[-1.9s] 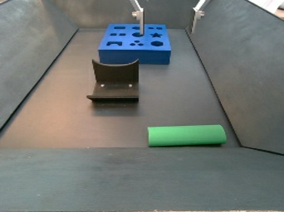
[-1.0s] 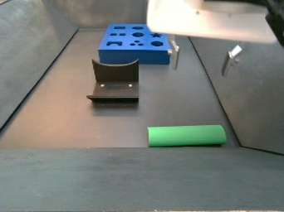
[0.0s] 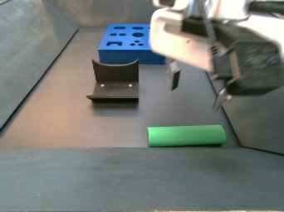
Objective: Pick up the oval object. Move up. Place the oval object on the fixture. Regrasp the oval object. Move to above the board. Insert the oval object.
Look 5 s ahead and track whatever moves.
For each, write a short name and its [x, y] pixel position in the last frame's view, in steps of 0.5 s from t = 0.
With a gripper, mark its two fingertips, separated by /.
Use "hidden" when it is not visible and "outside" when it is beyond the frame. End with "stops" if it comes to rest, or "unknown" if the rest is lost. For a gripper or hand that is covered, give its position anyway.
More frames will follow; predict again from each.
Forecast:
green oval peg: [186, 135] [186, 135] [186, 135] [186, 135] [184, 132] [184, 130] [184, 130] [181, 126] [177, 123] [176, 122] [175, 118]
gripper: [176, 89]/[214, 107] [165, 104]/[196, 126] [167, 107]/[189, 132] [168, 112]/[187, 137] [164, 116]/[181, 141] [162, 115]/[178, 140] [162, 115]/[177, 140] [164, 118]/[173, 133] [164, 120]/[174, 130] [163, 120]/[174, 129] [163, 118]/[175, 127]

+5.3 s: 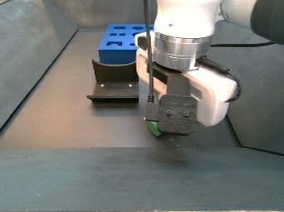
green oval peg: [175, 116] [176, 106] [179, 90] [184, 69] [185, 48] [164, 33] [144, 19] [129, 17] [117, 20] [114, 26] [115, 41]
gripper: [163, 116]/[175, 125] [164, 106]/[176, 115] [165, 93]/[178, 102] [167, 73]/[182, 82] [171, 49]/[187, 58] [147, 30]/[163, 36] [131, 23]/[148, 26] [119, 21]/[136, 22] [106, 28]/[125, 29] [104, 27]/[122, 27] [107, 49]/[123, 49]

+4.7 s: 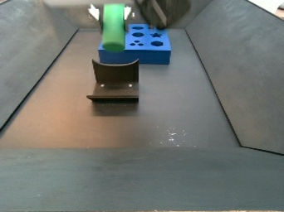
green oval peg: [114, 27] [116, 50] [115, 63] [115, 67] stops
gripper: [105, 31]/[123, 31] [107, 59]/[123, 59] [107, 79]/[121, 78] [98, 79]/[130, 78] [93, 61]/[128, 60] [93, 43]/[131, 41] [110, 44]/[147, 43] [130, 47]/[166, 47] [145, 47]/[175, 51] [148, 46]/[172, 51] [149, 48]/[169, 51]

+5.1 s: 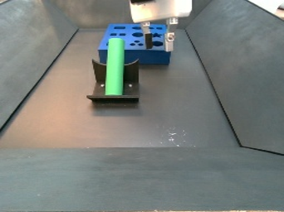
green oval peg: [115, 67] [115, 67] [115, 67] [115, 67] [115, 67] [115, 67] [115, 67] [115, 67] [115, 67] [110, 56] [102, 36]
gripper: [150, 48]/[168, 51] [153, 51]/[162, 46] [157, 54]/[159, 42] [160, 55]/[160, 42] [159, 55]/[161, 42] [149, 54]/[151, 41] [137, 54]/[136, 41] [128, 54]/[125, 42] [121, 55]/[116, 42] [115, 43]/[112, 36] [108, 24]/[105, 14]

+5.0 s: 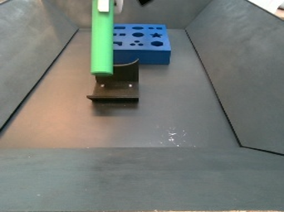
green oval peg: [102, 36] [96, 12] [102, 2] [148, 1] hidden hidden hidden hidden hidden hidden [143, 0]
gripper: [108, 24]/[105, 14] outside outside outside outside outside outside outside outside outside outside

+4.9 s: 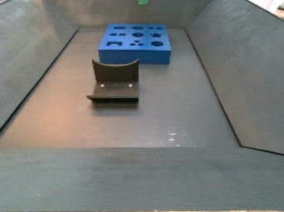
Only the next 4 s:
green oval peg: [143, 0] [144, 1] [144, 1] [141, 2] [138, 3] [136, 4] [136, 7] [135, 10] [134, 12]
gripper: outside outside outside outside outside outside outside outside [136, 4]/[135, 8]

